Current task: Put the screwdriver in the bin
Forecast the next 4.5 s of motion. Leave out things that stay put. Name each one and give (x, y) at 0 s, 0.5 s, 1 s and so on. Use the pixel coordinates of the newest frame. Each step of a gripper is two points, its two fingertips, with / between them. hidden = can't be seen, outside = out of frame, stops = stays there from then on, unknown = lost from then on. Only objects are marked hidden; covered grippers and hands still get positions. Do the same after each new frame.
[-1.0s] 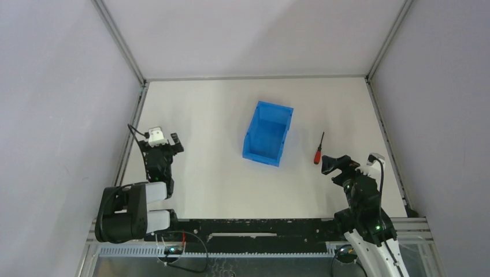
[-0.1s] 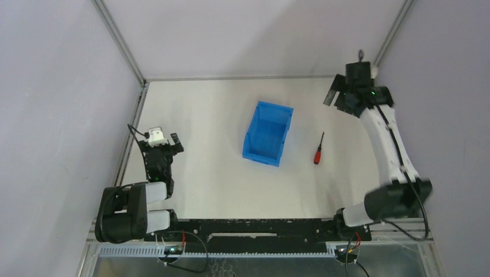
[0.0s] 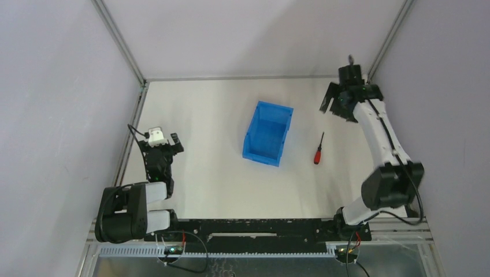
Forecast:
red-handled screwdriver: (319, 151) (318, 150) (328, 142) (312, 131) (268, 128) (267, 134) (267, 141) stops
right gripper: (322, 111)/(334, 114) (317, 140)/(323, 142) (326, 140)/(331, 140) (310, 130)/(314, 130) (267, 126)/(271, 126) (263, 130)/(270, 130) (262, 131)/(272, 131) (277, 118)/(290, 121) (300, 146)/(312, 152) (309, 171)/(320, 178)

